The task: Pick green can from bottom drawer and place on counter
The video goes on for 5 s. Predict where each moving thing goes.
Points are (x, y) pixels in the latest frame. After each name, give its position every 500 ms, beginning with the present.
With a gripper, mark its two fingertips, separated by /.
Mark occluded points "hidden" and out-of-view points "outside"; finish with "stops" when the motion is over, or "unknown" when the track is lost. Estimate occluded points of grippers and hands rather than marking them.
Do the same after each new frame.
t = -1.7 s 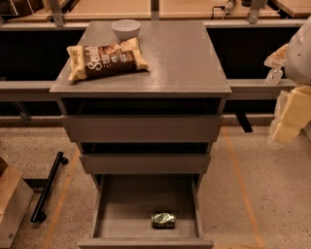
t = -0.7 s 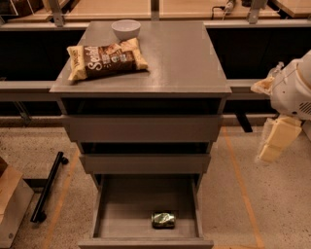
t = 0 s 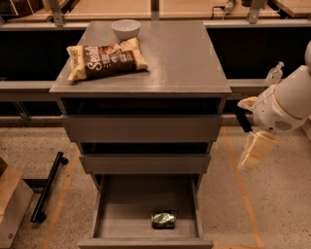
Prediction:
robot gripper with yellow padded fingers: (242, 169)/(239, 105) (230, 173)/(228, 113) (220, 177)/(220, 121) (210, 182)/(214, 129) (200, 189)/(207, 140) (190, 193)/(198, 148) (187, 197)/(195, 153) (182, 204)/(190, 163) (180, 210)/(187, 169) (177, 213)/(185, 173) (172, 215)/(181, 179)

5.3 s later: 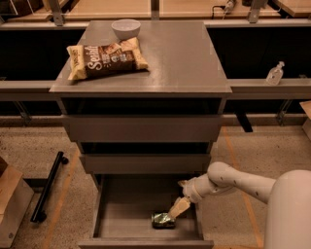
green can: (163, 220) (163, 220) (163, 220) (163, 220) (163, 220) (164, 219) (166, 217) (165, 219) (164, 213) (163, 204) (162, 199)
robot gripper with yellow padded fingers: (169, 217)/(178, 183) (169, 218)/(178, 184) (166, 220)/(178, 188) (162, 223)/(175, 192) (157, 226)/(171, 197) (156, 227)/(169, 202) (156, 222)/(164, 210) (156, 223)/(164, 211) (155, 217)/(163, 205) (153, 207)/(162, 195) (153, 202)/(161, 188)

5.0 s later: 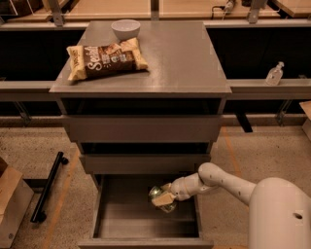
green can: (162, 199) (170, 194) (180, 183) (188, 163) (189, 162) (188, 148) (187, 121) (182, 112) (174, 95) (164, 77) (155, 64)
robot gripper with yellow padded fingers: (153, 202)/(161, 188) (160, 197)/(168, 181) (169, 187)/(177, 169) (175, 167)/(183, 148) (175, 167)/(184, 147) (175, 155)/(181, 130) (172, 134)/(177, 101) (167, 125)/(173, 91) (161, 108)/(166, 74) (154, 90)/(157, 58) (146, 78)/(147, 46)

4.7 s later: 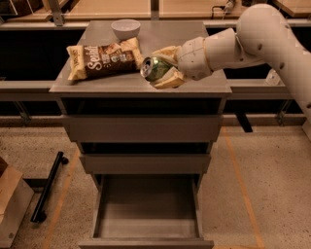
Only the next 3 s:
green can: (160, 71) (153, 60) (151, 61) (155, 66) (158, 66) stops
robot gripper with yellow padded fingers: (151, 84)/(153, 53) (144, 74)/(144, 43) (141, 75)/(141, 44) (147, 79)/(148, 50) (150, 79)/(152, 51) stops

